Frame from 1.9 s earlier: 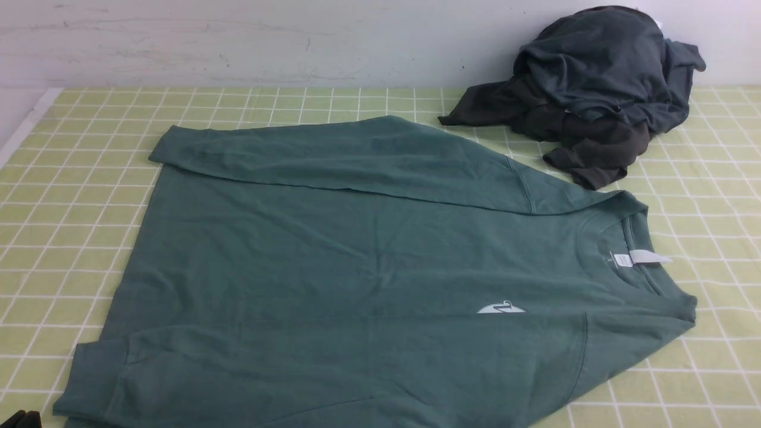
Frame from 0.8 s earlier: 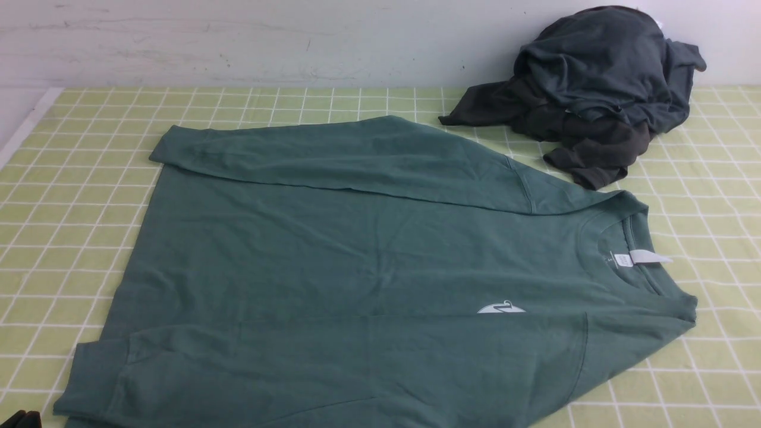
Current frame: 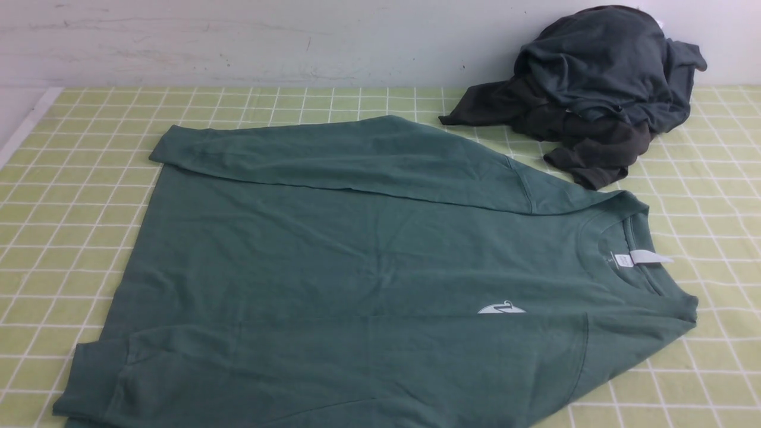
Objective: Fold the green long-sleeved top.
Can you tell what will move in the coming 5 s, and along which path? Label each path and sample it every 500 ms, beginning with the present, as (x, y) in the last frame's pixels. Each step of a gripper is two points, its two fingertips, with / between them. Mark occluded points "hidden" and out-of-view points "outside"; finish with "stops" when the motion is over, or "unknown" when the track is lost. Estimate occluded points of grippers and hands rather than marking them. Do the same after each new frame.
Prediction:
robot's left gripper: outside outside (89, 325)/(89, 325) (60, 338)/(89, 334) (89, 342)/(91, 342) (131, 187)/(132, 187) (160, 160)/(161, 160) (159, 144)/(188, 142) (153, 141)/(164, 138) (161, 137)/(175, 136) (171, 149)/(174, 148)
robot's right gripper: outside outside (693, 348)/(693, 348) (586, 385)/(586, 385) (585, 386)/(585, 386) (584, 382)/(584, 382) (583, 383)/(583, 383) (581, 377)/(581, 377) (576, 381)/(576, 381) stops

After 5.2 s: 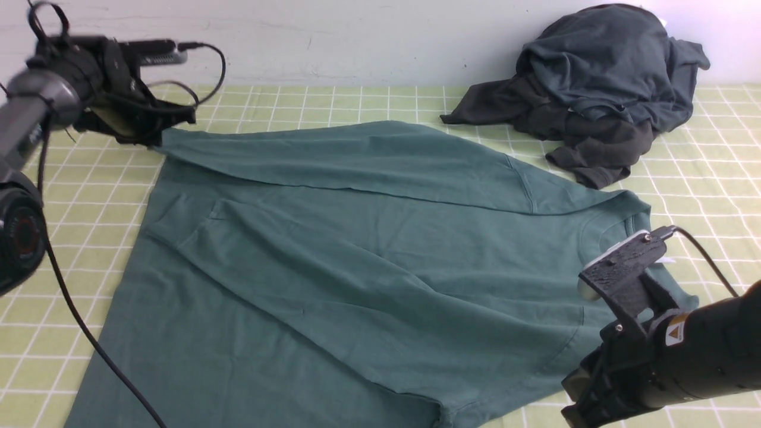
green long-sleeved top: (360, 287) (359, 294) (359, 296) (359, 296) (359, 296) (359, 296) (361, 294) (361, 292) (361, 292) (360, 292) (360, 260)
robot's left gripper: (160, 136)/(162, 136) (129, 140)/(132, 140) (122, 285)/(128, 285) (108, 267)/(146, 268) (98, 387)/(130, 408) outside outside (100, 384)/(101, 385) (112, 382)/(113, 383) (116, 385)/(117, 386) (79, 323)/(80, 323)
robot's right gripper: (574, 387)/(574, 387) (578, 398)/(578, 398) (580, 409)/(580, 409) (578, 412)/(578, 412) outside (586, 419)/(586, 419) (588, 408)/(588, 408) (573, 348)/(577, 337) (620, 395)/(608, 364) (593, 369)/(592, 363) (614, 313)/(615, 312)

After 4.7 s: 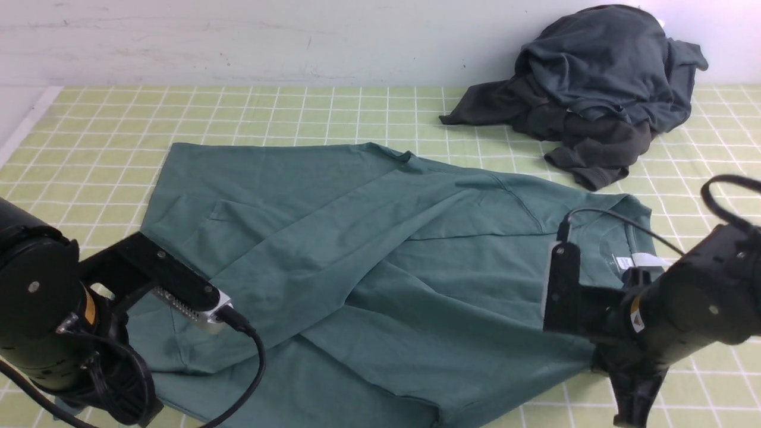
green long-sleeved top: (359, 291) (360, 239) (373, 231) (381, 229) (383, 229) (375, 214) (363, 188) (366, 192) (369, 195) stops
robot's left gripper: (108, 385)/(108, 385) (95, 238)/(96, 238) (158, 131)/(159, 132) (123, 224)/(134, 225) (137, 256)/(168, 255) (139, 197)/(140, 197) (153, 102)/(154, 102) (148, 125)/(180, 124) (229, 131)/(245, 131) (265, 148)/(265, 148) (294, 115)/(294, 115)
robot's right gripper: (603, 367)/(604, 366) (602, 239)/(602, 238) (545, 168)/(545, 168) (570, 242)/(570, 241) (544, 246)/(544, 245) (546, 239)/(546, 239) (536, 147)/(537, 147) (520, 157)/(532, 148) (479, 142)/(486, 139) (475, 159)/(475, 159) (446, 189)/(446, 189)

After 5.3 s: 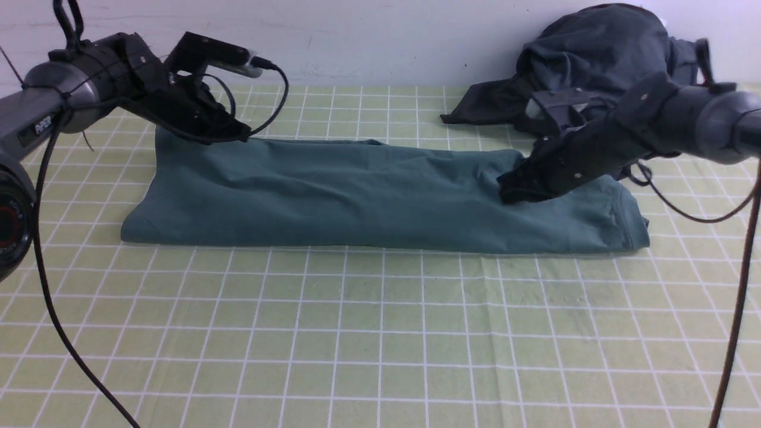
green long-sleeved top: (371, 197) (371, 197) (371, 197) (372, 196) (420, 181) (415, 185) (383, 197) (362, 204) stops
robot's left gripper: (233, 133)/(233, 133) (189, 139)/(189, 139) (170, 3)/(170, 3) (69, 125)/(69, 125) (73, 395)/(73, 395) (100, 395)/(100, 395) (112, 392)/(112, 392) (113, 387)/(113, 387) (105, 355)/(105, 355) outside outside
robot's right gripper: (501, 200)/(502, 200) (604, 156)/(605, 156) (617, 233)/(657, 234) (600, 239)/(620, 240) (688, 72)/(691, 71) (351, 106)/(354, 105) (264, 184)/(280, 173) (312, 154)/(324, 144) (248, 200)/(248, 200) outside outside

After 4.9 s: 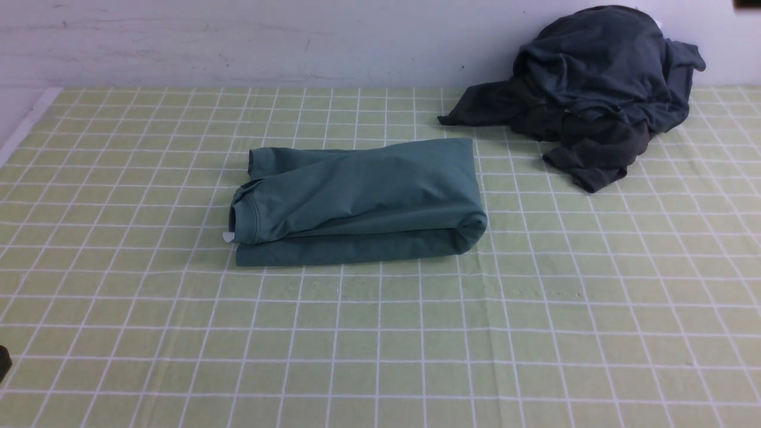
robot's left gripper: outside outside outside outside outside outside (0, 368)/(1, 368) (33, 394)/(34, 394) outside stops

